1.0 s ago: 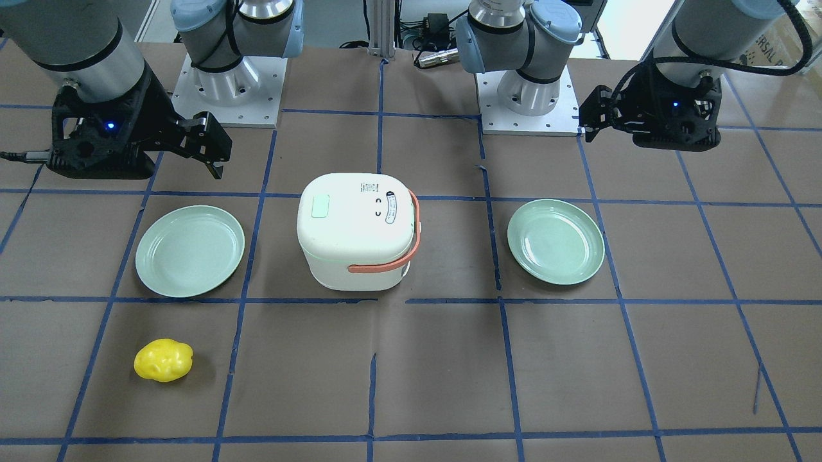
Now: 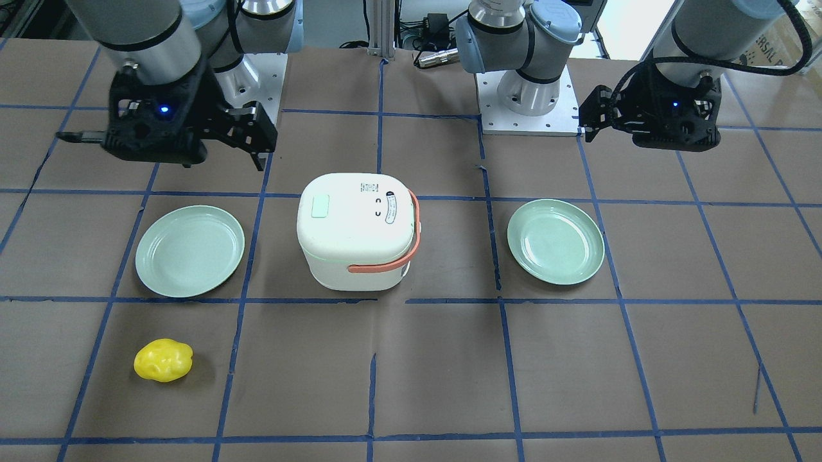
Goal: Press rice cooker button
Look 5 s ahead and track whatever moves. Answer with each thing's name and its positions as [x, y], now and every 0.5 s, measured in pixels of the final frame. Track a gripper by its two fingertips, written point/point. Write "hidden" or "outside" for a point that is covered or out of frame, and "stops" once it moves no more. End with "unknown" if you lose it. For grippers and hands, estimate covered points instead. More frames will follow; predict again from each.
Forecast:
white rice cooker lid: [356, 216] [356, 216] [356, 216] [356, 216] [356, 216] [356, 216] [356, 216] [356, 216] [359, 213] [376, 200] [393, 188]
robot's right gripper: [260, 167]/[194, 163] [352, 171]/[295, 166] [335, 189]/[327, 189] [308, 210]/[307, 209] [308, 214]/[308, 214] [310, 212]/[310, 212] [313, 211]/[312, 211] [314, 211]/[313, 211] [314, 211]/[314, 211] [313, 211]/[312, 211] [306, 211]/[273, 206]

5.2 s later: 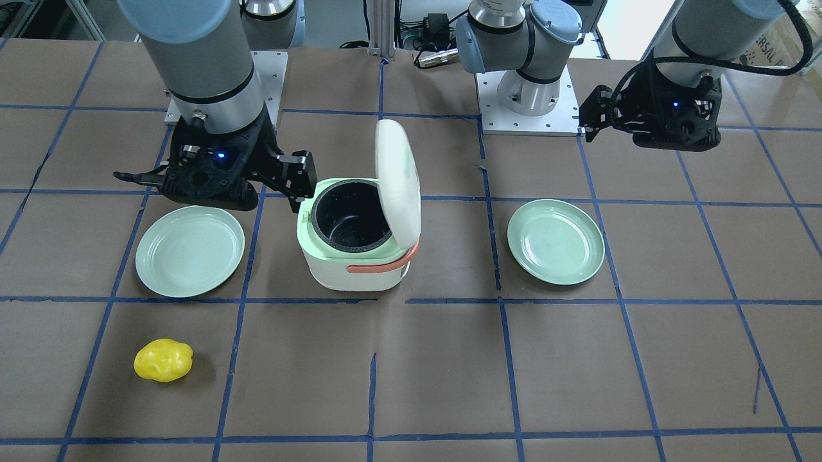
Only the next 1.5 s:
robot's right gripper: [294, 208]/[242, 202] [235, 202]/[166, 196] stops

